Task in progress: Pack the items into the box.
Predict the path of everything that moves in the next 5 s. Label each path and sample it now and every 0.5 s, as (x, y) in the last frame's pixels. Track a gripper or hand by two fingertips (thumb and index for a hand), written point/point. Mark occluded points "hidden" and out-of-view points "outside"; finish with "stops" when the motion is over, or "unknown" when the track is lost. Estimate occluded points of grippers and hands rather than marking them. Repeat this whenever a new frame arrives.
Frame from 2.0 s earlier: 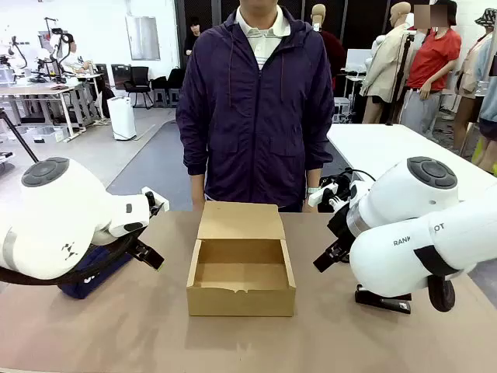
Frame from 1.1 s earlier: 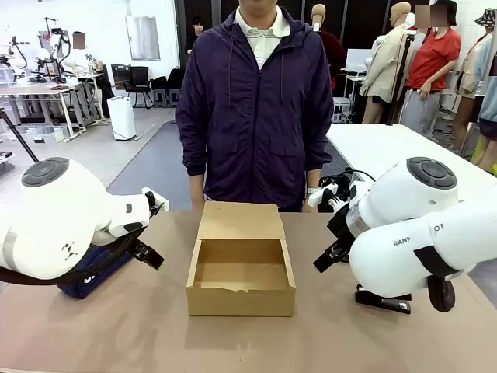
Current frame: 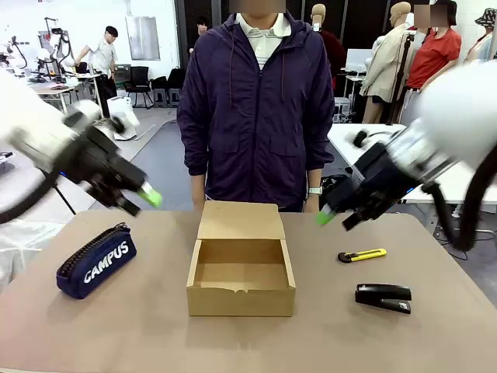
hand on the left: (204, 213)/(200, 222) (204, 212)/(199, 222) (204, 211)/(199, 221) (200, 210)/(195, 221) (190, 210)/(185, 220) (185, 210)/(180, 220) (189, 210)/(185, 220) (205, 211)/(201, 221) (219, 212)/(215, 222) (222, 210)/(218, 220) (217, 211)/(214, 221)
hand on the right: (303, 214)/(308, 223) (313, 215)/(324, 226) (323, 216)/(340, 228) (328, 216)/(349, 231) (326, 217)/(347, 233) (326, 218)/(349, 234) (318, 215)/(335, 228) (294, 204)/(292, 208) (310, 215)/(313, 223) (312, 215)/(315, 225) (308, 215)/(311, 224)
robot's left gripper: (163, 210)/(144, 218) (30, 151)/(29, 184) outside outside stops
robot's right gripper: (343, 231)/(317, 227) (454, 210)/(446, 174) outside outside outside (453, 231)/(420, 211) (424, 222)/(389, 226) (422, 227)/(388, 230) (394, 235)/(364, 236) (394, 236)/(364, 237) (374, 235)/(353, 243)

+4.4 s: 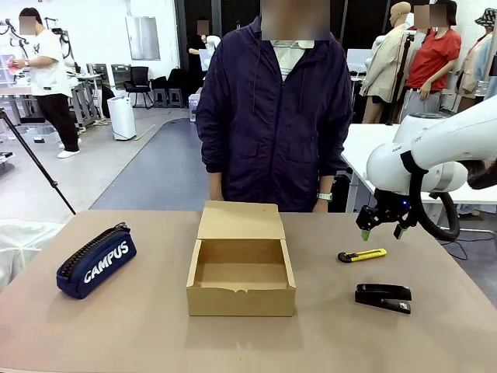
hand on the left: (223, 210)/(219, 220) (218, 210)/(214, 221) (214, 211)/(210, 221) (211, 212)/(208, 222) stops
hand on the right: (313, 215)/(316, 225) (309, 215)/(312, 224) (305, 215)/(308, 224) (303, 214)/(306, 224) stops
robot's right gripper: (395, 236)/(365, 237) (379, 234)/(355, 239) (368, 237)/(368, 254) (369, 237)/(375, 256) (367, 234)/(378, 253) (362, 233)/(373, 252) (362, 239)/(374, 258) (361, 241)/(373, 260) (362, 245)/(374, 264) (363, 248)/(373, 264) (363, 252)/(368, 258)

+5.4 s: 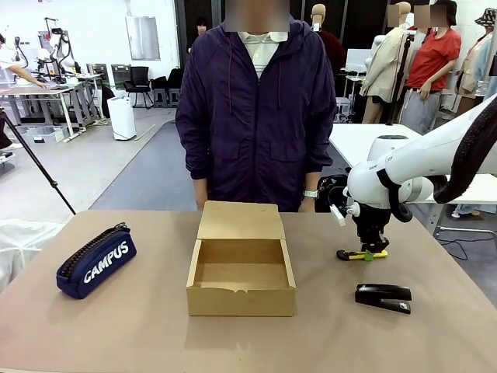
yellow and black utility knife: (362, 254) (372, 236) (371, 221) (327, 221) (283, 221) (236, 245) (237, 250) (245, 263) (245, 281) stops
robot's right gripper: (364, 253)/(367, 258) (366, 245)/(370, 250) (383, 220)/(387, 224) (378, 220)/(381, 224) (289, 221)/(288, 226) (233, 253)/(234, 258) (237, 249)/(238, 254) (252, 253)/(252, 258) (250, 246)/(249, 259) (257, 239)/(254, 255) (368, 212)/(363, 198)

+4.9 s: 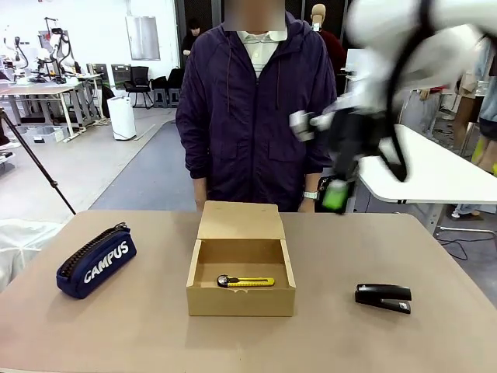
hand on the left: (207, 213)/(204, 223) (211, 213)/(208, 223) (215, 212)/(212, 222) (212, 211)/(209, 221) (200, 209)/(196, 220) (192, 210)/(189, 221) (193, 210)/(189, 221) (197, 211)/(193, 222) (201, 212)/(197, 223) stops
hand on the right: (299, 214)/(303, 223) (310, 216)/(318, 228) (321, 219)/(333, 233) (329, 231)/(350, 251) (332, 240)/(357, 262) (329, 237)/(356, 257) (321, 230)/(343, 247) (303, 216)/(313, 228) (295, 211)/(300, 219) (298, 215)/(304, 223) (298, 215)/(304, 224)
robot's right gripper: (337, 217)/(330, 209) (453, 240)/(458, 207) (455, 257)/(462, 224) (454, 256)/(461, 223) (454, 256)/(462, 223) (447, 256)/(445, 225) (410, 255)/(374, 244) (432, 265)/(388, 262) (428, 260)/(387, 260) (400, 245)/(386, 262) (382, 243)/(392, 268)

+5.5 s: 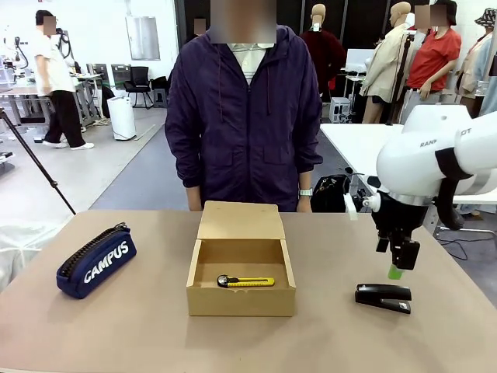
black stapler: (383, 298) (383, 298) (383, 299) (384, 300) (385, 305) (388, 302) (393, 270) (406, 232) (391, 237) (329, 242) (267, 248)
hand on the right: (298, 216)/(303, 225) (296, 217)/(300, 227) (293, 218)/(297, 228) (290, 219)/(294, 229) (287, 222)/(290, 231) (288, 222)/(291, 231) (290, 221)/(294, 230) (289, 219)/(292, 228) (287, 220)/(290, 229) (292, 220)/(296, 229) (297, 220)/(301, 229)
robot's right gripper: (381, 252)/(392, 277) (382, 269)/(393, 293) (382, 287)/(393, 310) (383, 289)/(395, 311) (384, 299)/(391, 311) (385, 303)/(389, 311) (390, 270)/(393, 277) (405, 228)/(406, 235) (386, 231)/(387, 238) (264, 226)/(264, 233) (232, 248)/(230, 255)

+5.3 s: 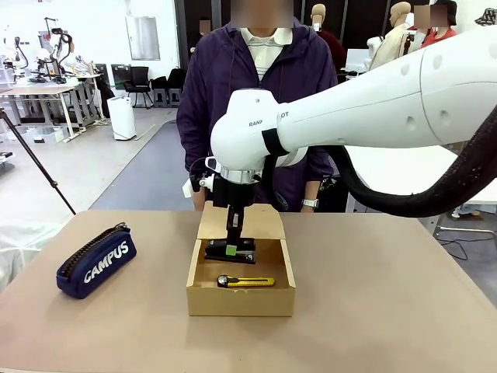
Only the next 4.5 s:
black stapler: (230, 251) (233, 259) (237, 268) (238, 273) stops
hand on the left: (206, 211)/(202, 221) (207, 212)/(203, 222) (208, 213)/(204, 223) (209, 213)/(205, 223) (209, 213)/(205, 223) (207, 212)/(203, 222) (206, 194)/(202, 205) (217, 120)/(210, 132) (234, 179)/(216, 190) (235, 232)/(223, 246)
hand on the right: (301, 220)/(304, 229) (302, 220)/(305, 229) (304, 220)/(307, 229) (304, 220)/(307, 229) (302, 219)/(305, 228) (299, 219)/(303, 228) (298, 202)/(303, 212) (300, 129)/(309, 141) (251, 170)/(275, 189) (245, 232)/(258, 249)
robot's right gripper: (231, 248)/(230, 255) (239, 254)/(237, 261) (242, 253)/(239, 266) (244, 244)/(239, 262) (281, 224)/(274, 226) (387, 225)/(386, 204) (440, 256)/(441, 227) (430, 247)/(432, 219) stops

